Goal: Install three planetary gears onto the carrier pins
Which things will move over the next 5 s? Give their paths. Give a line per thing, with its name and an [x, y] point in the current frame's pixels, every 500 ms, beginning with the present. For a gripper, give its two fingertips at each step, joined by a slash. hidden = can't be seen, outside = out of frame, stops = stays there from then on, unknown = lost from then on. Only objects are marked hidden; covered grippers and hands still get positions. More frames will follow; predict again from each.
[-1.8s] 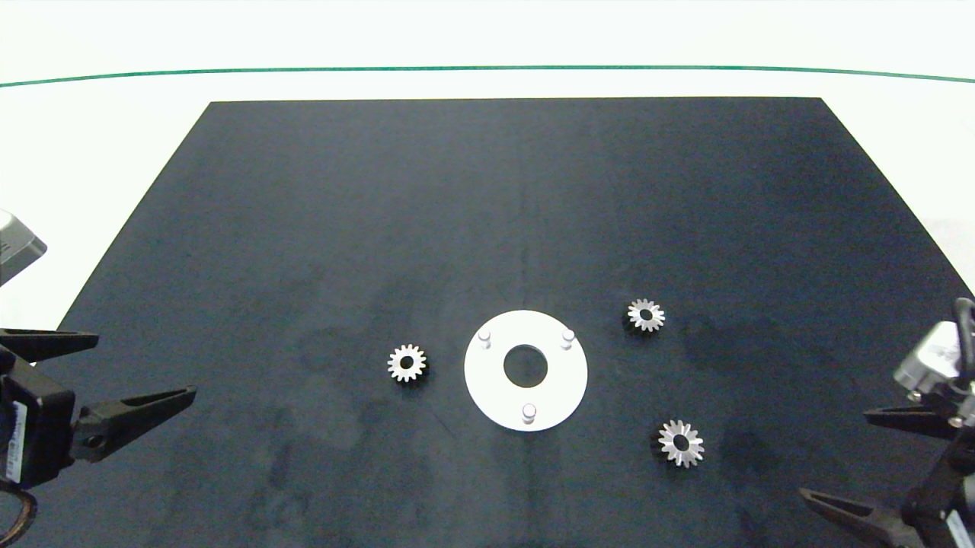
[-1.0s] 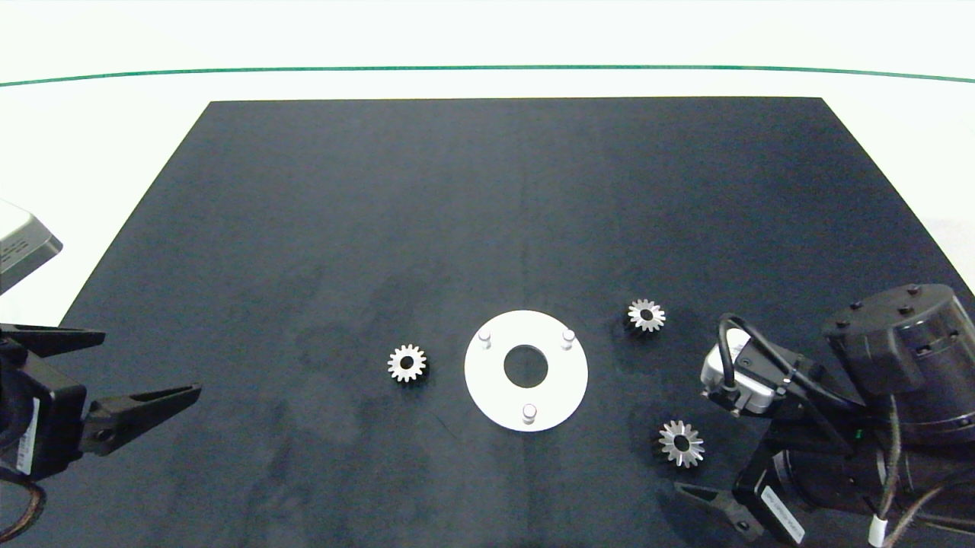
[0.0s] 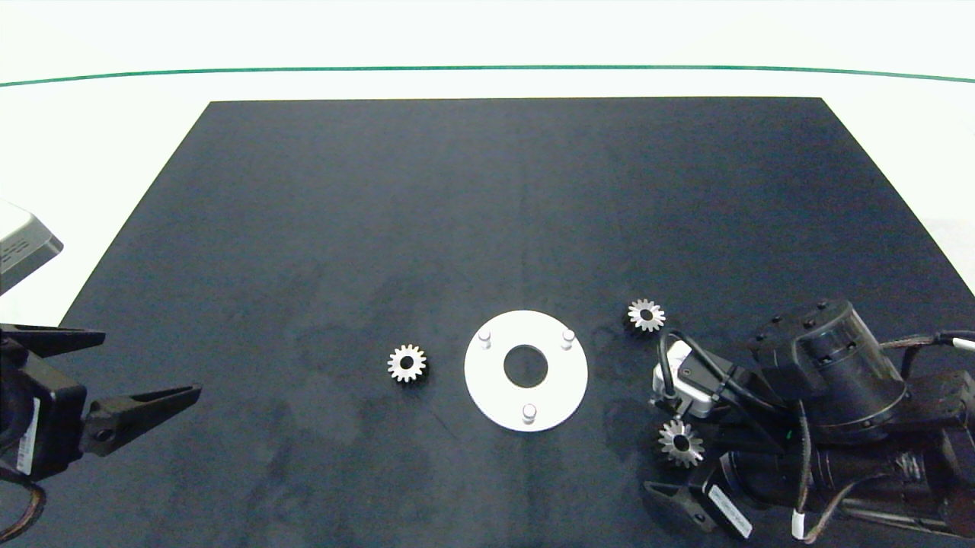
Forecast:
small silver gear: [679, 444] [679, 444] [679, 444] [679, 444] [679, 443] [681, 442] [676, 420] [635, 392] [589, 389] [568, 396] [547, 403]
robot's left gripper: [94, 336]/[194, 386] [93, 336]/[193, 386] [93, 336]/[193, 387] [93, 336]/[192, 387] [92, 336]/[192, 387] [91, 336]/[191, 387] [84, 331]/[186, 383] [41, 307]/[155, 361] [7, 297]/[130, 349] [0, 295]/[125, 346] outside/[120, 344]
robot's right gripper: [649, 478]/[691, 414] [650, 467]/[684, 416] [655, 460]/[681, 421] [660, 451]/[679, 425] [664, 446]/[675, 430] [667, 441]/[672, 434] [664, 419]/[668, 413] [620, 384]/[625, 377] [570, 392]/[575, 384] [539, 404]/[543, 396] [523, 409]/[527, 401]

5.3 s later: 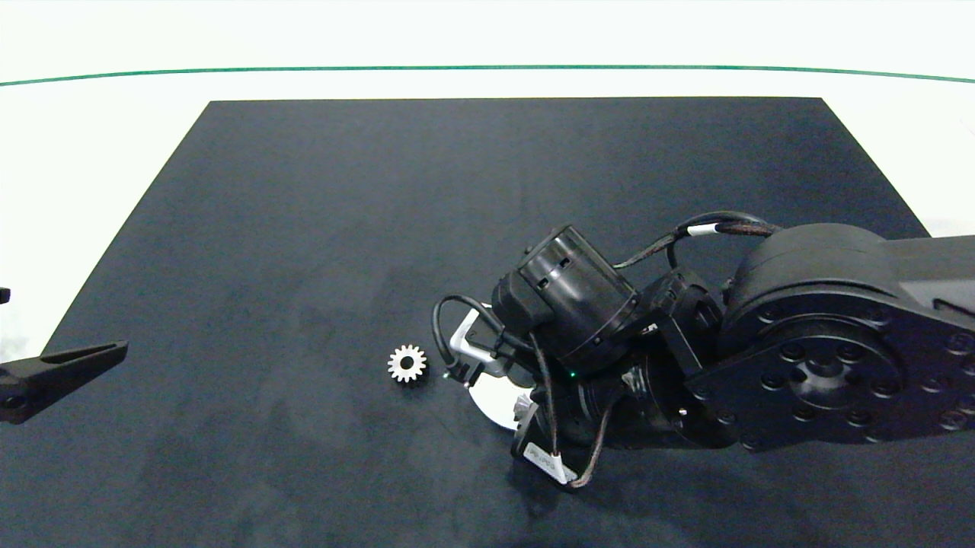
robot's left gripper: outside/[120, 344] outside/[119, 344] outside/[117, 344] outside/[117, 344] outside/[95, 333] outside/[85, 332] outside/[90, 335] outside/[99, 341] stops
robot's right gripper: [527, 413]/[531, 405] [520, 409]/[524, 401] [518, 412]/[522, 404] [501, 444]/[547, 359] [498, 443]/[547, 354] [670, 363]/[729, 290] [665, 346]/[728, 298] [633, 341]/[692, 300] [613, 333]/[670, 296] [613, 331]/[662, 300] [617, 330]/[658, 304]

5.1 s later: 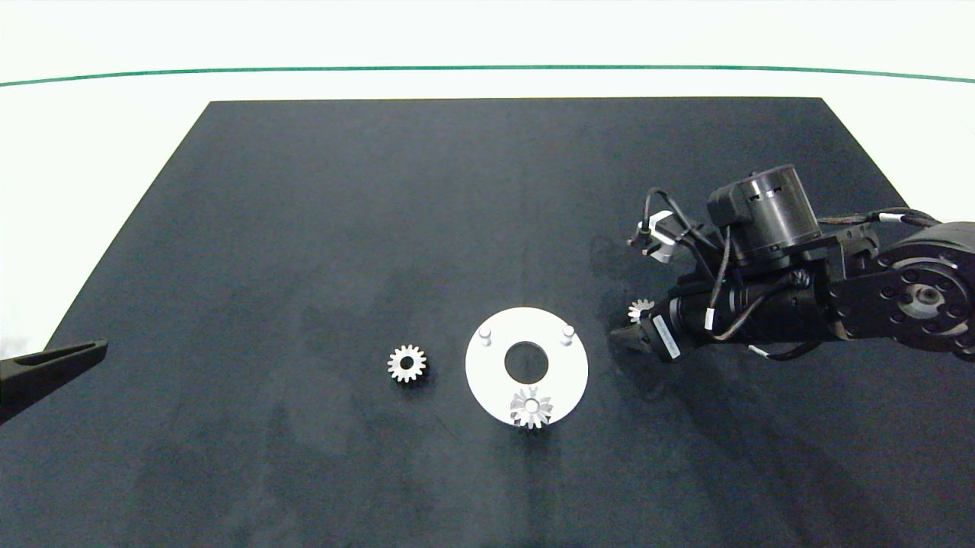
small silver gear: [644, 317] [644, 315] [642, 316] [641, 317] [641, 317] [645, 311] [649, 303] [632, 305] [601, 314] [575, 321] [573, 323]
robot's right gripper: [618, 329]/[658, 304] [618, 324]/[649, 305] [623, 322]/[645, 308] [628, 320]/[641, 311] [632, 319]/[637, 316] [636, 319]/[637, 319] [650, 308]/[650, 308] [606, 308]/[606, 308] [578, 322]/[579, 322] [568, 317]/[568, 317] [564, 317]/[565, 316]

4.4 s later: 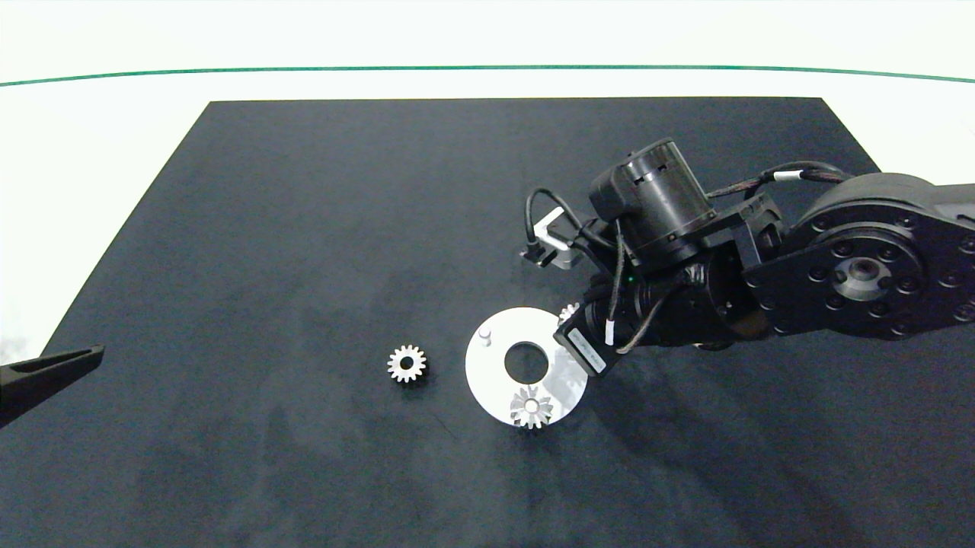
robot's left gripper: outside/[95, 349] outside/[95, 350] outside/[96, 350] outside/[96, 350] outside/[96, 350] outside/[97, 352] outside/[114, 369] [119, 349]/[208, 420] [240, 348]/[309, 415] [300, 349]/[360, 416] [341, 338]/[400, 398]
robot's right gripper: [571, 319]/[571, 318] [564, 317]/[565, 317] [564, 318]/[565, 318] [551, 333]/[574, 311] [533, 346]/[589, 291] [552, 332]/[614, 275] [760, 385]/[835, 333] [811, 404]/[895, 352] [818, 409]/[902, 355] stops

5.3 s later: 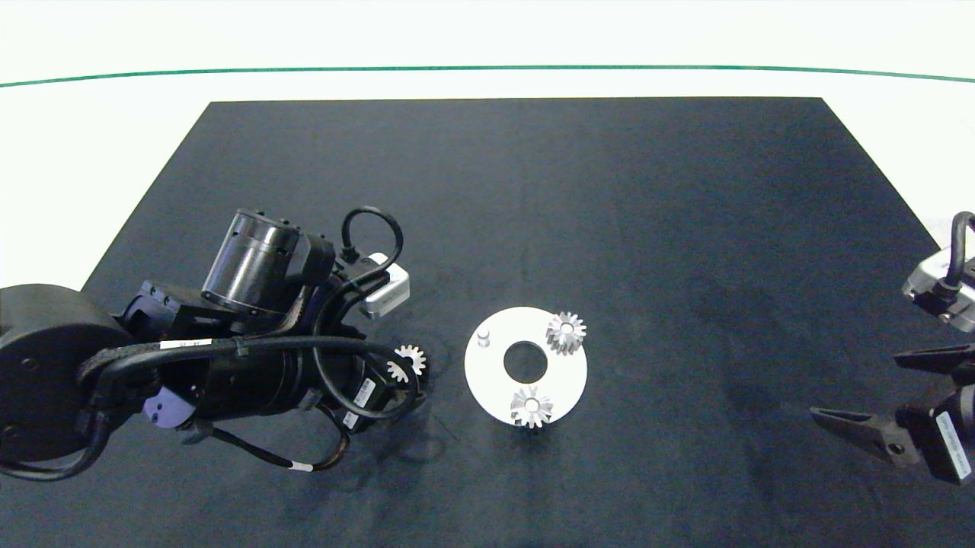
robot's left gripper: [358, 336]/[417, 393] [370, 342]/[426, 398] [375, 347]/[423, 393] [382, 348]/[421, 385] [386, 352]/[416, 381] [373, 324]/[397, 345] [393, 354]/[406, 366] [393, 356]/[406, 368] [364, 330]/[423, 385] [362, 325]/[422, 380] [369, 334]/[427, 388]

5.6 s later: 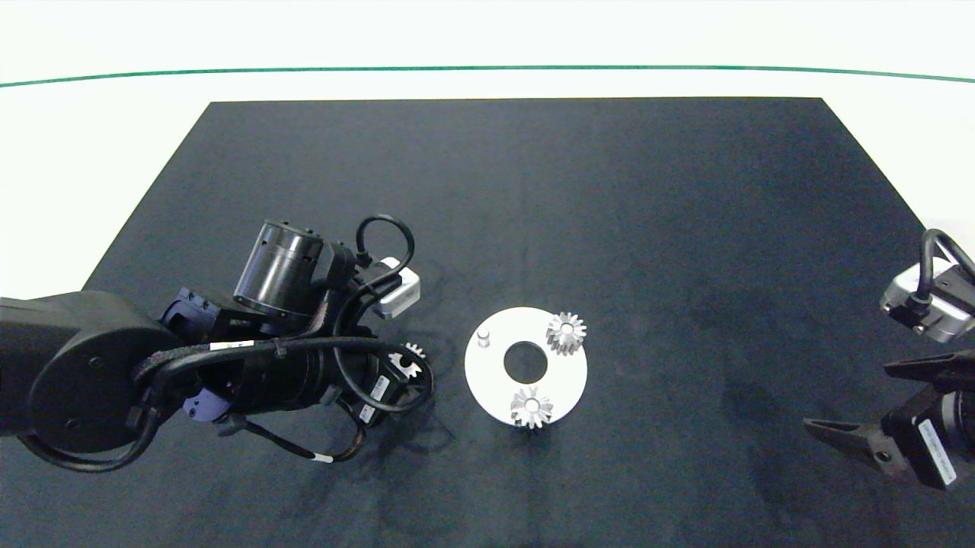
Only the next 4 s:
small silver gear: [407, 362] [407, 362] [405, 361] [403, 359] [402, 358] [402, 359] [401, 355] [400, 346] [399, 329]
robot's left gripper: [371, 339]/[423, 387] [374, 342]/[417, 381] [378, 348]/[411, 379] [382, 352]/[407, 375] [387, 356]/[403, 371] [391, 361]/[398, 368] [393, 365]/[393, 365] [389, 355]/[390, 356] [392, 334]/[392, 334]

